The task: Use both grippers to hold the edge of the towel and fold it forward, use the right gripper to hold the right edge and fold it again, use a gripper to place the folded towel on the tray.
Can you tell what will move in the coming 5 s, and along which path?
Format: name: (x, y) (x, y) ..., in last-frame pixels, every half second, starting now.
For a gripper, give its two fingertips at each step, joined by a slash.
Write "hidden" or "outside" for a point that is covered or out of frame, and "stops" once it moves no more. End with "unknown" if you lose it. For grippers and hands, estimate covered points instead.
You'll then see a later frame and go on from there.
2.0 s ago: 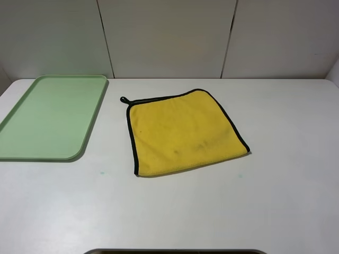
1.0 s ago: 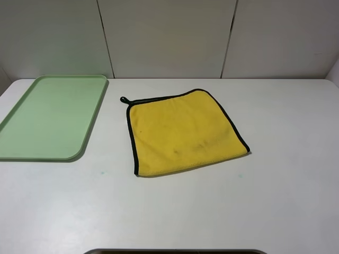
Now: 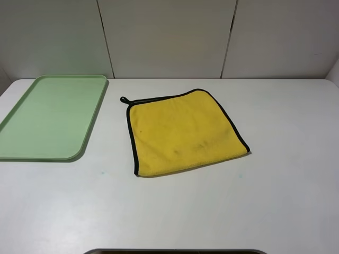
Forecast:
left gripper: outside outside outside outside (60, 165)/(42, 112) (92, 159)/(85, 109) (110, 168)/(110, 120) (134, 180)/(136, 132) (149, 177)/(150, 135) (149, 182)/(152, 142) (151, 180)/(156, 141)
right gripper: outside outside outside (298, 157)/(334, 120) (276, 161)/(290, 106) (266, 156)/(271, 103) (249, 157)/(254, 111) (241, 159)/(246, 117) (239, 157)/(245, 115) (238, 156)/(245, 114) (237, 154)/(244, 113)

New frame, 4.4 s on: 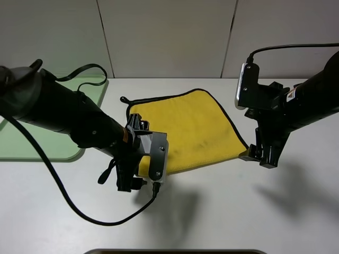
left gripper: (148, 183)/(151, 142) (151, 180)/(155, 141) (152, 179)/(157, 141) (152, 179)/(157, 141) (152, 179)/(157, 141) (151, 179)/(156, 141) (151, 179)/(156, 141) (151, 179)/(156, 141) (151, 180)/(156, 142) (151, 180)/(155, 143) (147, 173)/(150, 156)
right gripper: (238, 156)/(245, 115) (237, 155)/(244, 113) (238, 156)/(244, 115) (237, 161)/(241, 124) (231, 166)/(236, 133) (228, 164)/(233, 134) (231, 160)/(236, 131) (238, 158)/(244, 129) (233, 159)/(238, 131) (228, 157)/(234, 130) (229, 157)/(232, 143)

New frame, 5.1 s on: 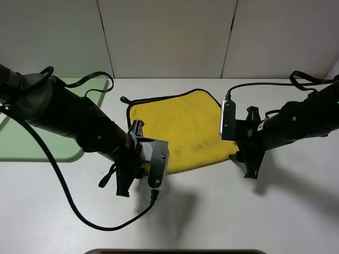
yellow towel with black trim: (183, 133) (182, 134) (182, 135) (186, 137) (188, 131) (190, 131) (192, 135) (192, 136) (188, 137) (181, 138) (176, 140)
left gripper: (146, 171)/(148, 160) (146, 169)/(147, 165) (146, 169)/(147, 165) (146, 167)/(147, 163) (142, 137)/(142, 133) (133, 133)/(134, 129) (122, 124)/(122, 120) (116, 118)/(116, 114) (117, 116)/(116, 113) (120, 113)/(119, 109) (117, 120)/(116, 117)
right gripper: (230, 157)/(232, 147) (232, 157)/(234, 153) (233, 158)/(234, 155) (237, 165)/(238, 162) (241, 160)/(242, 156) (248, 145)/(250, 141) (256, 138)/(257, 134) (258, 136)/(260, 132) (253, 134)/(254, 130) (243, 130)/(244, 127) (235, 124)/(236, 121)

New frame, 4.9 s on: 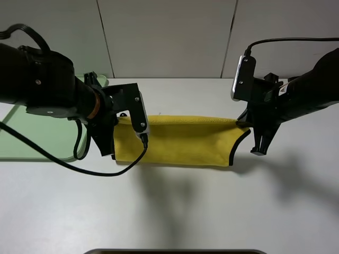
left gripper: (119, 122)/(118, 118) (114, 117)/(113, 113) (120, 120)/(119, 116) (122, 116)/(121, 112) (124, 121)/(119, 108) (125, 126)/(118, 104) (127, 132)/(117, 99) stops
right gripper: (236, 124)/(237, 120) (232, 126)/(233, 122) (231, 127)/(232, 123) (231, 126)/(232, 123) (230, 131)/(233, 116) (228, 135)/(235, 109) (227, 140)/(236, 103) (226, 139)/(236, 103) (225, 139)/(237, 102) (224, 137)/(238, 101) outside

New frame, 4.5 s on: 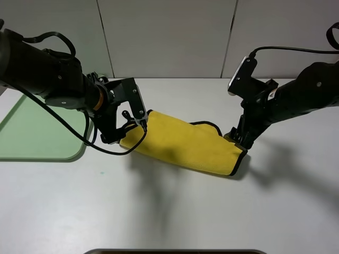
left gripper: (128, 132)/(117, 99) (128, 132)/(117, 99) (128, 132)/(118, 99) (129, 132)/(118, 99) (129, 132)/(119, 99) (131, 132)/(120, 99) (134, 131)/(120, 103) (140, 132)/(117, 113) (142, 135)/(113, 121) (142, 139)/(112, 127) (147, 140)/(120, 129)

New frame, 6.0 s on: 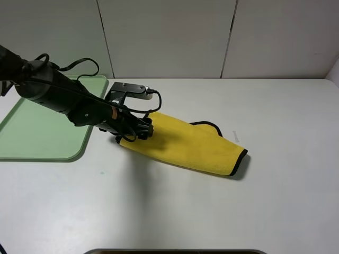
yellow towel with black trim: (182, 143) (182, 143) (180, 143) (177, 143) (163, 139) (142, 133) (140, 131) (152, 131) (161, 135) (169, 138) (171, 139)
left gripper: (147, 138)/(120, 128) (142, 137)/(116, 129) (135, 134)/(124, 130) (131, 133)/(127, 131) (120, 121)/(116, 119) (105, 107)/(100, 105) (110, 100)/(106, 98) (134, 97)/(129, 95) (158, 117)/(154, 114) (178, 133)/(175, 130) (183, 139)/(179, 136)

